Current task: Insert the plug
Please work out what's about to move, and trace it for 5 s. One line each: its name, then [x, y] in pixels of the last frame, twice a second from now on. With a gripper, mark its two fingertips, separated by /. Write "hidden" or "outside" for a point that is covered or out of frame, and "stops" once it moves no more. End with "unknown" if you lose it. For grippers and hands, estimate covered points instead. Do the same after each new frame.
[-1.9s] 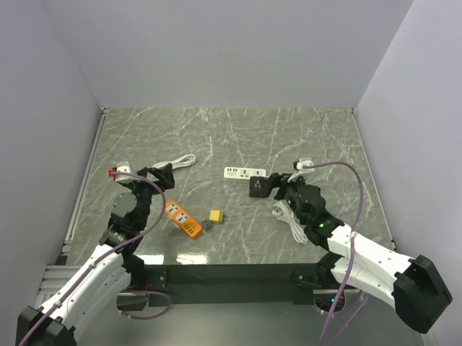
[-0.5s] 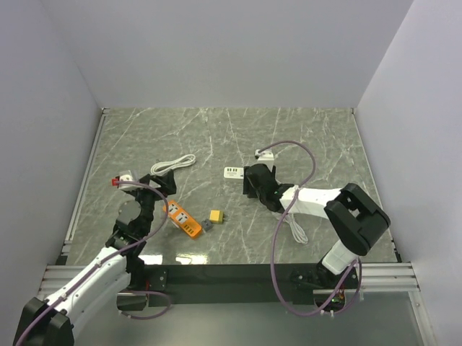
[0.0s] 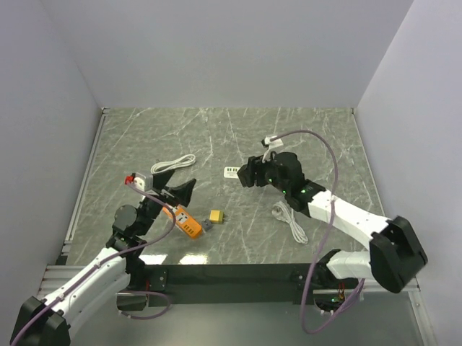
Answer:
black cube plug adapter: [248, 175] [236, 202] [232, 212] [230, 217] [231, 213] [233, 209] [232, 202] [224, 183] [222, 175] stops
robot's left gripper: [174, 170]/[194, 179] [203, 187]/[214, 209] [220, 197]/[224, 223] [226, 202]/[229, 228] [228, 204]/[232, 227] [231, 209]/[233, 225] [228, 201]/[233, 216] [219, 183]/[227, 189] [221, 175]/[227, 177] [225, 177]/[228, 178] [225, 180]/[228, 180]
robot's right gripper: [240, 173]/[255, 168] [232, 204]/[236, 191] [231, 223]/[227, 207] [229, 226]/[224, 210] [228, 225]/[224, 208] [227, 220]/[225, 203] [238, 203]/[242, 181] [244, 199]/[256, 176] [231, 196]/[249, 178] [224, 194]/[243, 177] [217, 193]/[237, 175]

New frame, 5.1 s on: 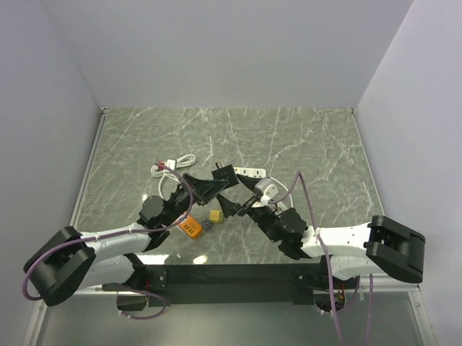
black cube plug adapter: [224, 176] [226, 175] [234, 168] [249, 156] [255, 146] [253, 156] [255, 160] [257, 161] [259, 164] [259, 166] [261, 169]
robot's left gripper: [226, 181]/[228, 181] [225, 181]/[227, 181] [224, 181]/[226, 182] [207, 172]/[217, 178] [199, 173]/[216, 187] [199, 178]/[217, 193] [203, 180]/[220, 194] [202, 178]/[221, 188] [203, 174]/[222, 181] stops
robot's right gripper: [215, 191]/[235, 174] [214, 185]/[230, 173] [227, 176]/[245, 166] [245, 157]/[262, 150] [247, 156]/[264, 150] [252, 163]/[267, 157] [252, 163]/[267, 158] [254, 164]/[269, 160] [255, 166]/[270, 164] [256, 170]/[270, 162] [259, 173]/[270, 163]

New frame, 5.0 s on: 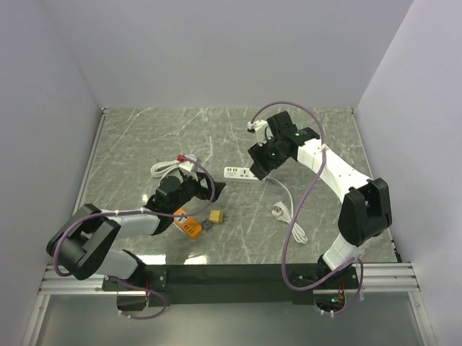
black cube plug adapter: [261, 169] [244, 176] [226, 180] [222, 175] [221, 178] [217, 189] [208, 193] [202, 196] [198, 196] stops
orange power strip: [183, 219] [183, 219] [183, 219] [184, 220] [191, 218] [203, 214] stops
yellow cube plug: [217, 216] [217, 216] [217, 216] [217, 216] [220, 214] [225, 209] stops
small gray plug: [206, 225] [206, 225] [206, 225] [206, 225] [212, 222] [222, 217] stops
robot's left gripper: [206, 174]/[225, 183] [193, 176]/[213, 180] [163, 192]/[183, 182] [162, 209]/[181, 196] [175, 209]/[195, 197] [188, 201]/[208, 191] [163, 193]/[179, 180] [157, 193]/[173, 181] [159, 192]/[176, 182] stops
robot's right gripper: [259, 173]/[270, 163] [250, 177]/[261, 168] [222, 186]/[233, 175] [223, 179]/[233, 168] [225, 180]/[235, 169] [222, 195]/[234, 185] [206, 195]/[218, 184] [197, 200]/[208, 189] stops

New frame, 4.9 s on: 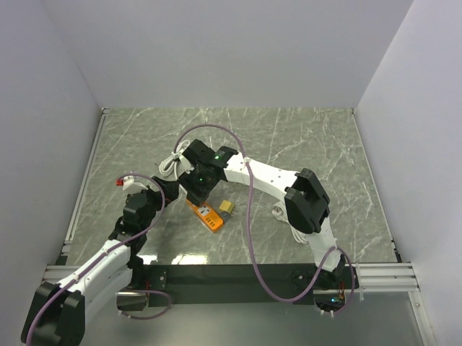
robot's right gripper: [195, 201]/[206, 189] [194, 202]/[204, 190] [193, 202]/[204, 190] [192, 202]/[204, 190] [193, 203]/[204, 191] [192, 203]/[203, 192] [192, 203]/[203, 192] [191, 203]/[203, 192] [190, 203]/[202, 192] [187, 203]/[199, 191] [184, 201]/[195, 190]

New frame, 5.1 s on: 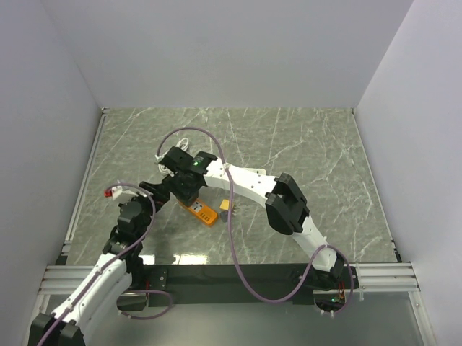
black cube plug adapter: [187, 195] [186, 193] [182, 189] [193, 183] [202, 178] [201, 175] [198, 172] [198, 170] [199, 170] stops
orange power strip: [197, 208] [196, 207] [192, 203] [201, 198] [209, 193] [208, 190] [206, 186] [206, 184] [207, 185] [208, 184] [210, 180]
robot's left gripper: [151, 195]/[166, 183] [144, 200]/[158, 186] [136, 199]/[151, 183] [146, 193]/[162, 182] [155, 189]/[171, 180] [156, 186]/[171, 179] [158, 187]/[173, 180] [169, 188]/[184, 184] [188, 200]/[206, 196] [195, 189]/[214, 183] [205, 181]/[205, 181]
robot's right gripper: [183, 201]/[194, 189] [182, 198]/[194, 187] [178, 194]/[189, 182] [189, 187]/[201, 178] [199, 182]/[213, 174] [195, 178]/[208, 169] [193, 175]/[205, 166] [195, 176]/[207, 167] [194, 176]/[206, 167] [194, 176]/[206, 167] [196, 172]/[208, 163]

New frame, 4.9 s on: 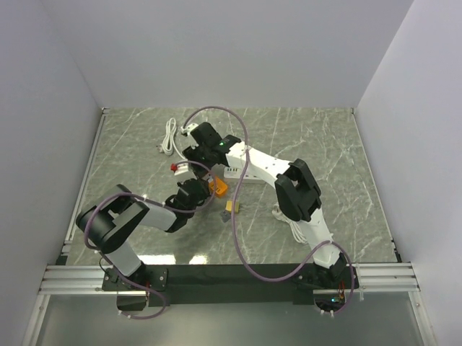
robot's left gripper: [205, 183]/[207, 182] [207, 178]/[207, 178] [208, 178]/[208, 178] [208, 178]/[208, 178] [208, 178]/[208, 178] [204, 187]/[204, 187] [200, 189]/[200, 189] [180, 188]/[184, 187] [178, 193]/[187, 191] [185, 194]/[195, 193] [188, 196]/[198, 196]
robot's right gripper: [196, 173]/[207, 163] [197, 170]/[208, 160] [197, 172]/[207, 161] [198, 174]/[208, 164] [196, 170]/[207, 160] [202, 184]/[218, 173] [202, 178]/[221, 165] [225, 192]/[243, 182] [223, 216]/[236, 209] [222, 222]/[234, 215] [220, 216]/[226, 212]

